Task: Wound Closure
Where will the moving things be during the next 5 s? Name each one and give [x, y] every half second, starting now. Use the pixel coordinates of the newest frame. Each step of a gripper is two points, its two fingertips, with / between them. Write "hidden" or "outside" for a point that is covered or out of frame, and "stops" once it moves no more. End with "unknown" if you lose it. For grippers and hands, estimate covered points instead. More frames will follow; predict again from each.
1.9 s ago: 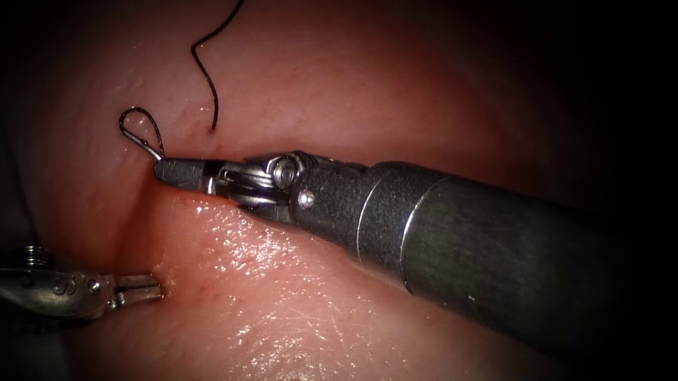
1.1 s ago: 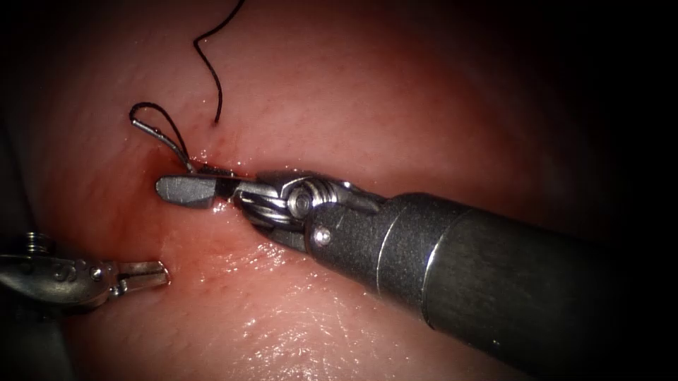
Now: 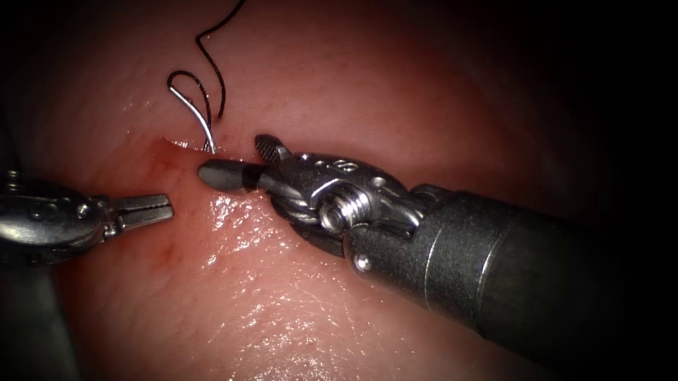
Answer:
curved metal suture needle: [201, 142] [202, 142] [205, 142] [207, 142] [208, 144] [205, 135] [198, 121] [197, 112] [200, 109] [207, 105] [213, 100]
black suture thread: [211, 80] [212, 80] [214, 81] [215, 81] [215, 81] [213, 78] [208, 75] [207, 71] [207, 69] [208, 67] [210, 64]
left gripper: [168, 199]/[173, 214] [183, 215]/[187, 229] [189, 221]/[192, 233] [192, 226]/[195, 240] [195, 230]/[198, 244] [190, 233]/[194, 248] [176, 236]/[179, 252] [169, 223]/[172, 238] [168, 214]/[170, 228] [158, 222]/[161, 236] [151, 230]/[155, 244]
right gripper: [198, 173]/[258, 138] [180, 149]/[236, 121] [188, 142]/[229, 118] [193, 139]/[229, 117] [200, 141]/[230, 119] [199, 124]/[218, 113] [171, 103]/[187, 84] [171, 86]/[184, 67] [173, 78]/[185, 57] [181, 70]/[192, 47] [190, 61]/[203, 38]

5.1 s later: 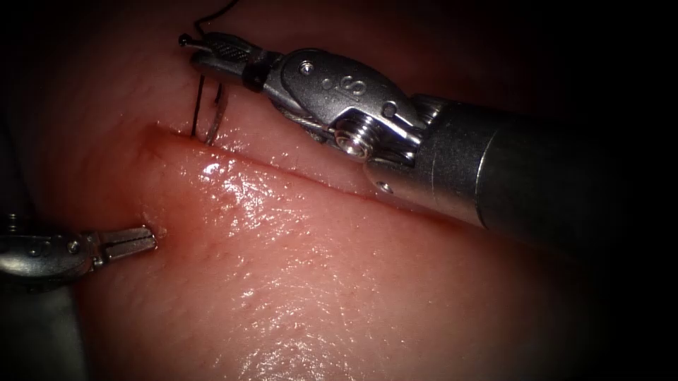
curved metal suture needle: [214, 99] [231, 95] [231, 95] [195, 119] [195, 119] [194, 119] [192, 118] [189, 117] [188, 110] [201, 107] [211, 110]
black suture thread: [211, 64] [216, 62] [216, 62] [201, 85] [201, 85] [201, 85] [201, 85] [199, 85] [199, 79] [203, 75] [208, 72]
right gripper: [192, 59]/[206, 37] [209, 48]/[226, 23] [210, 45]/[226, 20] [193, 13]/[204, 2] [253, 10]/[264, 0] [209, 97]/[238, 45] [184, 121]/[222, 53] [172, 102]/[213, 36] [178, 91]/[197, 70] [195, 88]/[209, 69] [195, 84]/[208, 67]

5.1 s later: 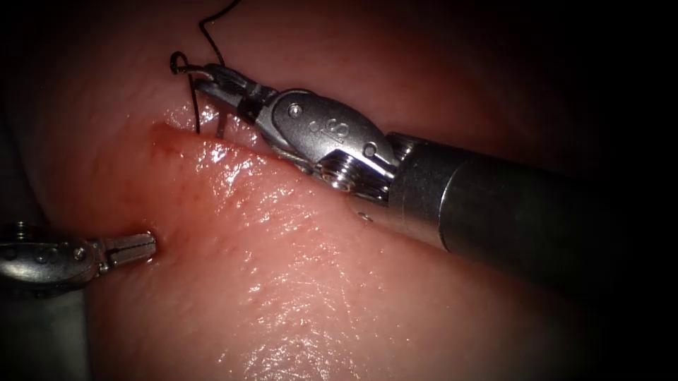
curved metal suture needle: [213, 110] [215, 111] [217, 111] [213, 118] [208, 126] [202, 135] [189, 153] [174, 168] [163, 180] [179, 173] [206, 151]
black suture thread: [209, 72] [209, 69] [209, 66] [212, 67] [216, 69] [220, 72] [213, 80] [205, 85] [199, 87] [199, 81] [217, 74]
left gripper: [153, 237]/[155, 253] [157, 238]/[159, 253] [162, 239]/[164, 253] [163, 241]/[166, 255] [163, 244]/[166, 257] [163, 246]/[166, 259] [159, 252]/[163, 264] [156, 254]/[160, 265] [154, 253]/[159, 264] [161, 243]/[164, 255] [160, 233]/[163, 248]
right gripper: [195, 84]/[208, 67] [196, 72]/[214, 55] [198, 60]/[220, 44] [196, 65]/[217, 52] [194, 75]/[211, 65] [191, 85]/[205, 79] [177, 108]/[189, 103] [165, 130]/[176, 125] [159, 150]/[169, 144] [150, 129]/[198, 123] [200, 108]/[251, 92]

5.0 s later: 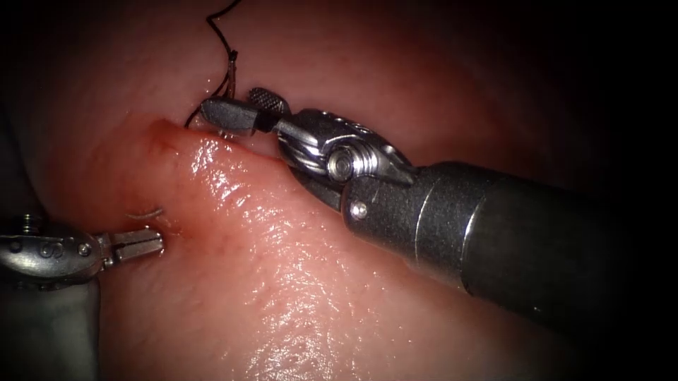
curved metal suture needle: [206, 151] [206, 153] [207, 155] [207, 155] [207, 157] [209, 173] [208, 184] [193, 188] [166, 198] [146, 196] [124, 203]
black suture thread: [217, 74] [218, 76] [219, 77] [220, 78] [220, 79] [227, 81] [230, 85] [229, 85] [224, 86] [220, 98] [217, 107]
left gripper: [160, 233]/[163, 248] [147, 213]/[152, 245] [133, 193]/[141, 242] [155, 175]/[154, 262] [176, 171]/[164, 238] [167, 204]/[163, 225] [168, 208]/[163, 228] [159, 188]/[153, 206] [143, 169]/[137, 185] [138, 151]/[131, 161] [123, 158]/[116, 168]
right gripper: [200, 108]/[251, 92] [228, 124]/[275, 104] [255, 140]/[300, 116] [260, 149]/[302, 125] [265, 160]/[306, 134] [262, 161]/[304, 135] [225, 165]/[270, 132] [174, 229]/[203, 195] [195, 246]/[212, 218] [204, 251]/[220, 225] [207, 249]/[223, 225]

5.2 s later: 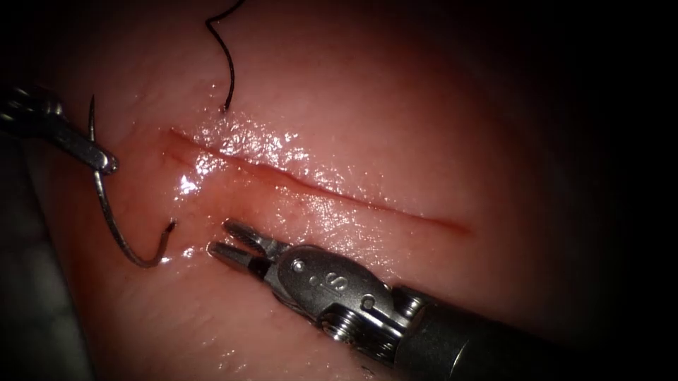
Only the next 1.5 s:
curved metal suture needle: [114, 205] [124, 212] [137, 200] [155, 133]
left gripper: [117, 161]/[110, 170] [102, 177]/[94, 190] [95, 182]/[85, 201] [109, 147]/[97, 178]

